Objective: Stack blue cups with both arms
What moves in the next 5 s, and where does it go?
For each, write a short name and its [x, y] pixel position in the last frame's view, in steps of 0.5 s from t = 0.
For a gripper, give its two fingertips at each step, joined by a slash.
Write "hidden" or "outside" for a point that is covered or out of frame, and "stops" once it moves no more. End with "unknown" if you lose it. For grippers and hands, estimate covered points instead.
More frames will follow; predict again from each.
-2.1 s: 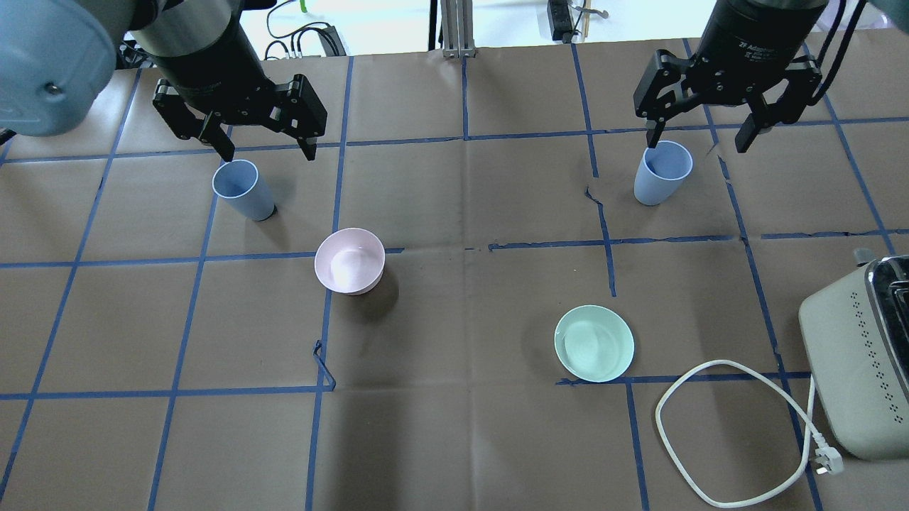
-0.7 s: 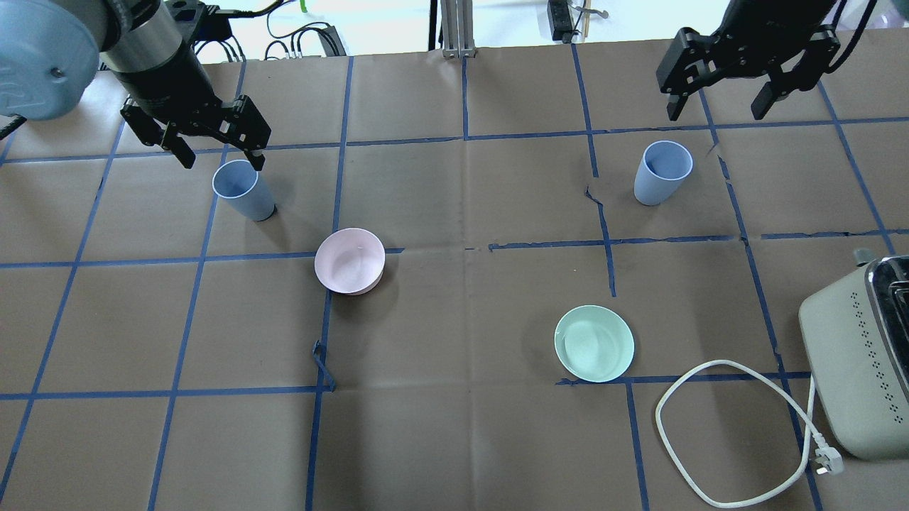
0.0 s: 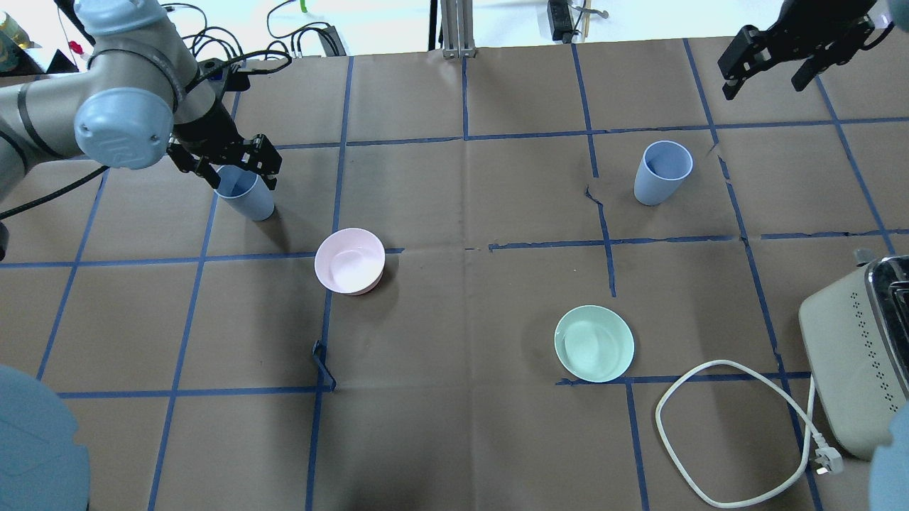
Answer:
blue cup: [244, 190] [244, 190] [244, 190] [250, 188] [291, 171] [391, 155] [455, 159] stops
blue cup: [662, 172] [662, 172] [662, 172] [662, 172] [662, 173] [665, 170] [680, 141] [701, 113] [703, 113] [680, 110] [606, 106]
robot's left gripper: [221, 185]/[273, 186] [235, 183]/[282, 184] [245, 185]/[284, 185] [264, 188]/[269, 188] [309, 166]/[311, 166] [418, 147]/[420, 147] [483, 159]/[485, 159] [477, 163]/[479, 163] [467, 158]/[489, 162] [412, 115]/[471, 121] [287, 108]/[357, 111]
robot's right gripper: [728, 96]/[792, 88] [704, 121]/[760, 116] [685, 152]/[737, 150] [676, 169]/[725, 169] [679, 178]/[709, 178] [688, 174]/[692, 175] [704, 136]/[707, 137] [736, 104]/[740, 104] [740, 105]/[744, 105] [715, 102]/[719, 102] [634, 102]/[638, 103]

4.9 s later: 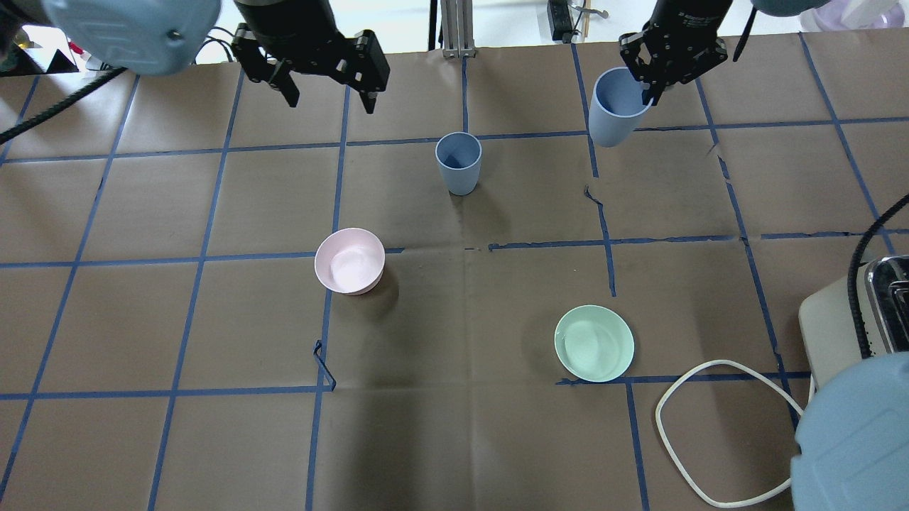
blue cup: [618, 106] [520, 104] [459, 112] [447, 128] [450, 139] stops
robot's left gripper: [301, 105]/[370, 110] [242, 137]/[314, 137] [224, 175]/[297, 173] stops
robot's right gripper: [646, 101]/[649, 102] [547, 103]/[550, 104] [482, 110]/[485, 110] [471, 125]/[474, 126] [473, 136]/[476, 137] [474, 145]/[477, 146] [469, 147]/[487, 149] [463, 121]/[516, 129] [518, 84]/[580, 95] [614, 101]/[689, 108] [652, 125]/[734, 132]

